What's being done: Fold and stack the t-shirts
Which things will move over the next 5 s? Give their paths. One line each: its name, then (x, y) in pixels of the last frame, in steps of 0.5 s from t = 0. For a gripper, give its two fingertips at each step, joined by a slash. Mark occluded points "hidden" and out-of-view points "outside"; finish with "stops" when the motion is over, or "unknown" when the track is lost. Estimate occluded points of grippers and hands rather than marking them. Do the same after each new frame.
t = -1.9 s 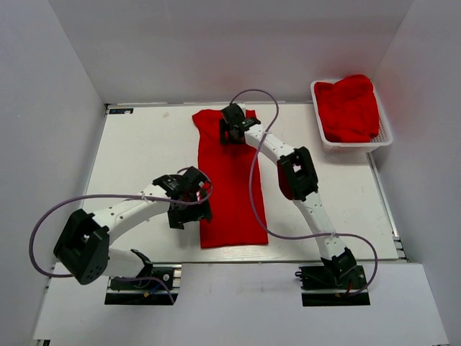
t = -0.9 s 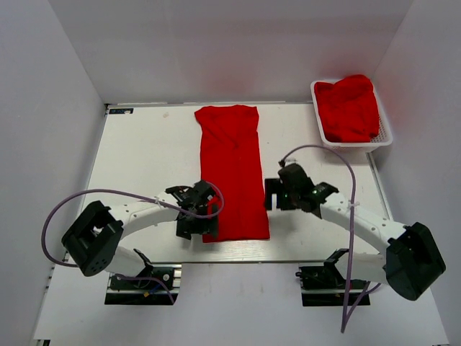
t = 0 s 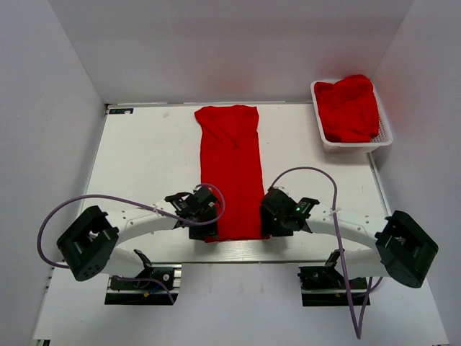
red t-shirt: (232, 174) (231, 174) (230, 168) (228, 156) (227, 152) (227, 149) stops
robot's left gripper: (205, 239)/(218, 238) (210, 241)/(210, 241) (215, 217)/(215, 217) (203, 188)/(203, 188) (200, 169)/(200, 169) (202, 156)/(202, 156) (196, 151)/(208, 150) (182, 150)/(204, 147) (174, 182)/(197, 179) (181, 189)/(202, 186) (197, 184)/(202, 183)
robot's right gripper: (261, 235)/(276, 234) (263, 236)/(263, 236) (260, 216)/(260, 216) (260, 182)/(260, 182) (257, 161)/(257, 161) (257, 153)/(257, 153) (255, 148)/(257, 148) (251, 143)/(271, 142) (255, 188)/(275, 186) (246, 185)/(266, 185) (250, 186)/(254, 186)

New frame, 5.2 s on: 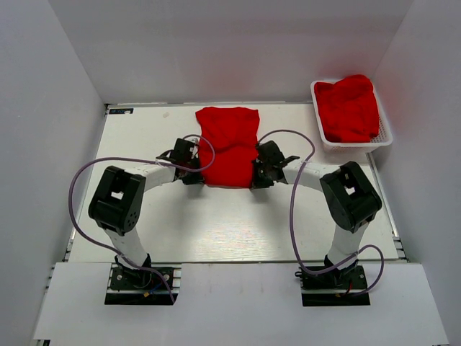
red t-shirt: (228, 148) (228, 164) (226, 173) (226, 174) (225, 171) (224, 169) (226, 167) (226, 167) (226, 167) (216, 159) (194, 142)
robot's left gripper: (203, 182)/(203, 182) (196, 200)/(196, 200) (192, 185)/(192, 185) (190, 172)/(190, 172) (189, 156)/(189, 156) (189, 154)/(189, 154) (174, 144)/(195, 137) (177, 163)/(199, 161) (190, 170)/(205, 170) (195, 164)/(195, 164) (167, 146)/(167, 146)
robot's right gripper: (251, 187)/(251, 187) (260, 197)/(260, 197) (265, 188)/(265, 188) (258, 165)/(258, 165) (254, 148)/(254, 148) (252, 147)/(252, 147) (246, 132)/(265, 133) (263, 148)/(283, 149) (268, 163)/(289, 163) (270, 165)/(291, 166) (272, 162)/(294, 163)

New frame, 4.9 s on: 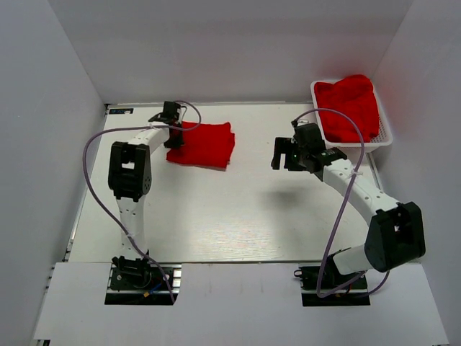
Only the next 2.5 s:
red t-shirt: (202, 146) (166, 130) (150, 128) (145, 128) stops
robot's left gripper: (176, 148)/(176, 148) (139, 135)/(139, 135) (118, 134)/(123, 133) (105, 112)/(127, 108) (175, 157)/(199, 156) (190, 188)/(214, 189)
robot's right gripper: (273, 164)/(294, 164) (271, 158)/(292, 159) (270, 155)/(291, 156) (274, 152)/(296, 153) (283, 167)/(305, 170) (285, 177)/(306, 182)

